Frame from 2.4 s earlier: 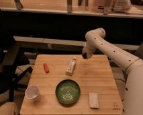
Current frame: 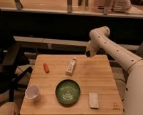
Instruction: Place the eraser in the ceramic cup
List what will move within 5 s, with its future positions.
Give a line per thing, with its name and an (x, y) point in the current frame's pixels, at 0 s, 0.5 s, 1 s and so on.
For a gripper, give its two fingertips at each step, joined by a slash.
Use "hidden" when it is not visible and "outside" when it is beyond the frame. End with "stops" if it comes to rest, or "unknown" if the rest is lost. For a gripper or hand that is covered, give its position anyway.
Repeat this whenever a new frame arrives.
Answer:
black eraser: (88, 54) (83, 55) (78, 56) (72, 58) (67, 59) (62, 60) (59, 62) (56, 65) (53, 68) (51, 71) (48, 73)
robot's right gripper: (90, 55)/(89, 54) (85, 54)/(85, 53) (79, 55)/(78, 54) (71, 60)/(70, 60) (66, 64)/(64, 64) (63, 61)/(62, 60) (58, 63)/(57, 62) (53, 65)/(51, 65) (47, 67)/(45, 67) (43, 72)/(41, 72) (39, 77)/(38, 77)

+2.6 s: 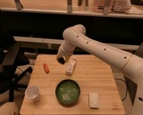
black eraser: (61, 60) (58, 63) (56, 66) (53, 68) (50, 71) (47, 74) (45, 77) (42, 79) (39, 82) (36, 85) (34, 87)
robot's right gripper: (62, 61)/(61, 61) (57, 63)/(55, 62) (52, 65)/(51, 65) (47, 68)/(45, 68) (42, 73)/(41, 73) (38, 78)/(36, 78) (35, 82)/(33, 82) (32, 86)/(31, 86) (33, 87)/(31, 87) (34, 87)/(32, 88) (34, 87)/(33, 88)

